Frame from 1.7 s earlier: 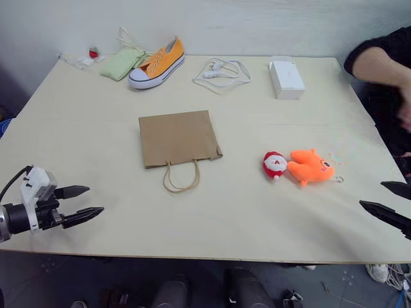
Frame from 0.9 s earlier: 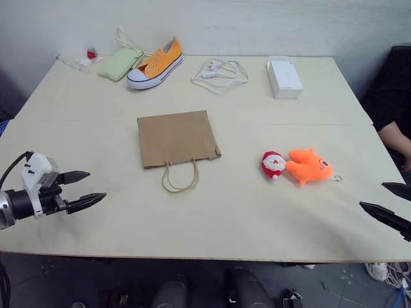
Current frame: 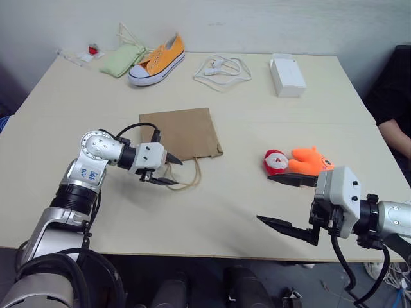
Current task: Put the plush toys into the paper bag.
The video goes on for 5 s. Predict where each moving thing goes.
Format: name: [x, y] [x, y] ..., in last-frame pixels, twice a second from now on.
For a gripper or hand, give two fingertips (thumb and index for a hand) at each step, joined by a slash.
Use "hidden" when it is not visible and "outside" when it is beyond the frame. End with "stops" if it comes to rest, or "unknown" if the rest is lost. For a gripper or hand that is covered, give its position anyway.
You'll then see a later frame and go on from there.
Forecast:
brown paper bag: [180, 136] [185, 139] [188, 145] [187, 156] [185, 166] [182, 166] [183, 156] [193, 160] [196, 162] [194, 160] [193, 158]
orange plush toy: [311, 165] [309, 163] [306, 161] [302, 159] [297, 158] [296, 158] [298, 158] [302, 160] [305, 161] [307, 159] [281, 160]
Santa plush toy: [275, 163] [273, 161] [272, 160] hidden hidden hidden [263, 157] [267, 158] stops
left gripper: [183, 164]/[179, 183] [199, 140]/[198, 148] [212, 128]/[212, 130] [219, 133]/[219, 136] [226, 139]/[226, 141] [219, 113]/[220, 116] [209, 88]/[209, 91] [211, 117]/[211, 120] [210, 124]/[210, 127] [208, 122]/[208, 125] [207, 118]/[207, 121]
right gripper: [267, 177]/[256, 216] [254, 159]/[243, 183] [235, 149]/[226, 165] [210, 152]/[204, 168] [185, 154]/[182, 171] [175, 151]/[172, 170] [183, 145]/[179, 160] [247, 152]/[240, 161] [312, 155]/[302, 161] [308, 155]/[303, 159] [284, 155]/[281, 160]

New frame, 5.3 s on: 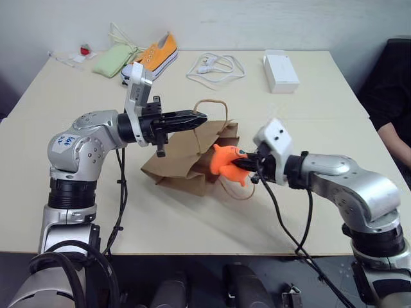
brown paper bag: [192, 157] [182, 154] [179, 153] [185, 154] [183, 154] [180, 155] [172, 158] [171, 159] [173, 158] [178, 156] [191, 150]
orange plush toy: [231, 163] [203, 160] [192, 159] [193, 159] [190, 159] [188, 159] [186, 160] [186, 159] [187, 158] [190, 156] [200, 148]
Santa plush toy: hidden hidden hidden [266, 158] [253, 150] [232, 141] [205, 142] [199, 144] [202, 143] [206, 140] [215, 129]
left gripper: [207, 116]/[207, 119] [208, 115]/[208, 118] [208, 115]/[208, 117] [207, 114]/[207, 117] [206, 114]/[206, 116] [206, 114]/[206, 116] [208, 116]/[208, 119] [205, 115]/[205, 117] [202, 112]/[202, 114] [200, 107]/[200, 109] [199, 92]/[200, 94]
right gripper: [234, 156]/[231, 161] [200, 150]/[198, 157] [200, 147]/[194, 156] [266, 151]/[246, 166] [260, 146]/[247, 156] [231, 137]/[222, 146] [201, 136]/[197, 144] [201, 141]/[198, 151] [215, 156]/[213, 160] [229, 155]/[228, 157] [250, 129]/[248, 131]
human hand: outside outside outside outside outside [410, 157]/[408, 172] [410, 150]/[404, 164] [410, 148]/[403, 161] outside outside outside

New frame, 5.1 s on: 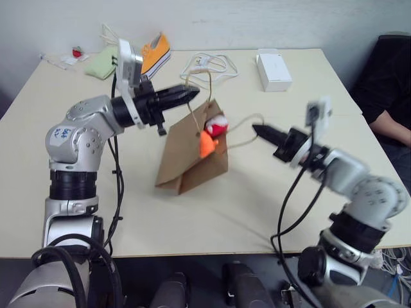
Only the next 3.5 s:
brown paper bag: [193, 149] [228, 135] [232, 137] [240, 137] [237, 133] [245, 141] [257, 160] [263, 172]
orange plush toy: [202, 147] [225, 132] [231, 135] [238, 136] [234, 130] [243, 137] [258, 153] [263, 164]
Santa plush toy: [216, 126] [240, 112] [247, 114] [254, 115] [252, 113] [264, 126] [284, 153] [290, 165]
left gripper: [199, 89]/[200, 91] [211, 88]/[212, 90] [181, 97]/[189, 110] [201, 146]/[213, 171] [217, 133]/[231, 160] [224, 142]/[230, 150] [229, 154]/[232, 159] [233, 160]/[236, 168]
right gripper: [254, 124]/[252, 126] [254, 117]/[250, 120] [279, 105]/[259, 119] [258, 164]/[251, 172] [230, 159]/[227, 162] [253, 167]/[249, 171] [316, 179]/[301, 196] [360, 180]/[331, 210]

